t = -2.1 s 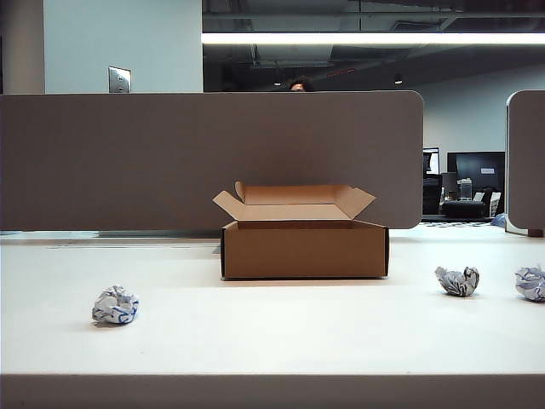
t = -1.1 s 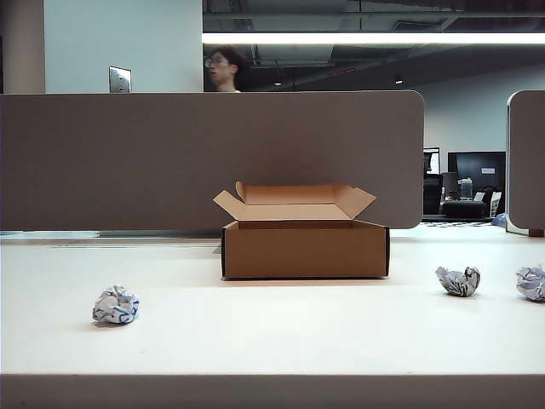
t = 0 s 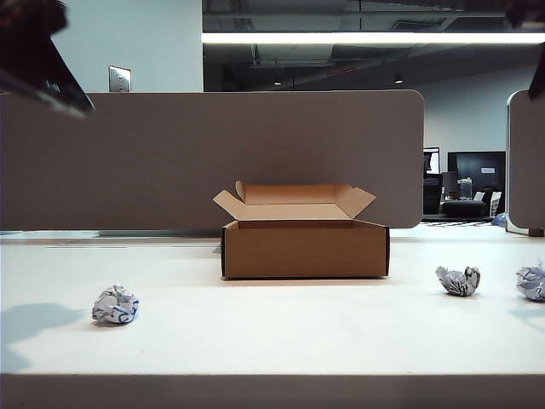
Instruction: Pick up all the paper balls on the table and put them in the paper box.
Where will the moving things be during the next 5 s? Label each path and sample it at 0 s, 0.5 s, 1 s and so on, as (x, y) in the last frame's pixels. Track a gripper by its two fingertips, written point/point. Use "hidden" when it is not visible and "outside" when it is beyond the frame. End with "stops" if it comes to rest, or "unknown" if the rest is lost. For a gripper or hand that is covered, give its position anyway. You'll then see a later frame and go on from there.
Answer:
robot's left gripper: (82, 111)/(84, 111) (90, 215)/(112, 211) (96, 258)/(124, 256) (110, 293)/(140, 292) (106, 312)/(136, 311) (108, 314)/(138, 317) (104, 315)/(135, 318) (101, 315)/(132, 319) (100, 316)/(131, 319) (102, 318)/(125, 320) (113, 310)/(132, 311)
robot's right gripper: (536, 94)/(536, 94) (533, 165)/(533, 165) (533, 176)/(533, 176) (534, 176)/(534, 176) (514, 219)/(543, 214) (510, 240)/outside (514, 273)/outside (522, 297)/outside (539, 299)/outside outside outside

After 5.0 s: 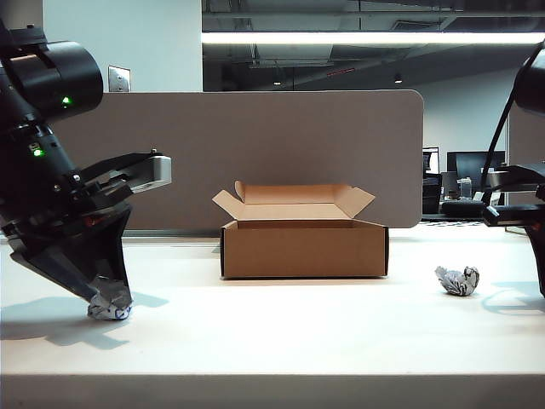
blue-marked white paper ball: (110, 302) (107, 300) (163, 196) (230, 154) (256, 155) hidden hidden hidden hidden hidden hidden
bluish white paper ball: hidden hidden (536, 244) (421, 147) (354, 183) hidden hidden hidden hidden hidden hidden
robot's left gripper: (113, 310)/(132, 311) (111, 309)/(125, 310) (162, 203)/(175, 201) (233, 146)/(246, 141) (256, 156)/(269, 153) (252, 172)/(272, 168) (222, 142)/(243, 138) (144, 165)/(166, 160) (138, 166)/(161, 162) stops
robot's right gripper: outside outside (526, 254)/(541, 253) (408, 134)/(419, 137) (341, 186)/(351, 187) (334, 190)/(355, 192) (374, 184)/(398, 185) (436, 221)/(464, 215) (441, 260)/(480, 255) (443, 285)/(483, 279) (448, 287)/(473, 284)

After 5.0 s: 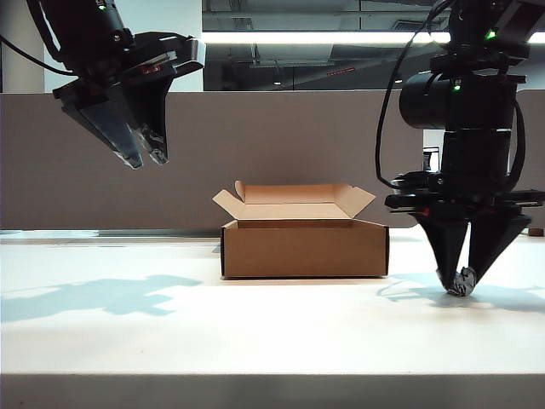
black-marked paper ball: (458, 281) (449, 269) (369, 164) hidden hidden hidden hidden hidden hidden hidden hidden
robot's left gripper: (139, 166)/(162, 162) (139, 166)/(162, 162) (150, 159)/(173, 155) (187, 120)/(209, 118) (194, 95)/(201, 94) outside outside outside outside outside outside
robot's right gripper: (448, 287)/(473, 284) (445, 278)/(464, 276) (368, 159)/(384, 161) (324, 183)/(352, 189) (339, 131)/(344, 132) outside outside outside outside outside outside

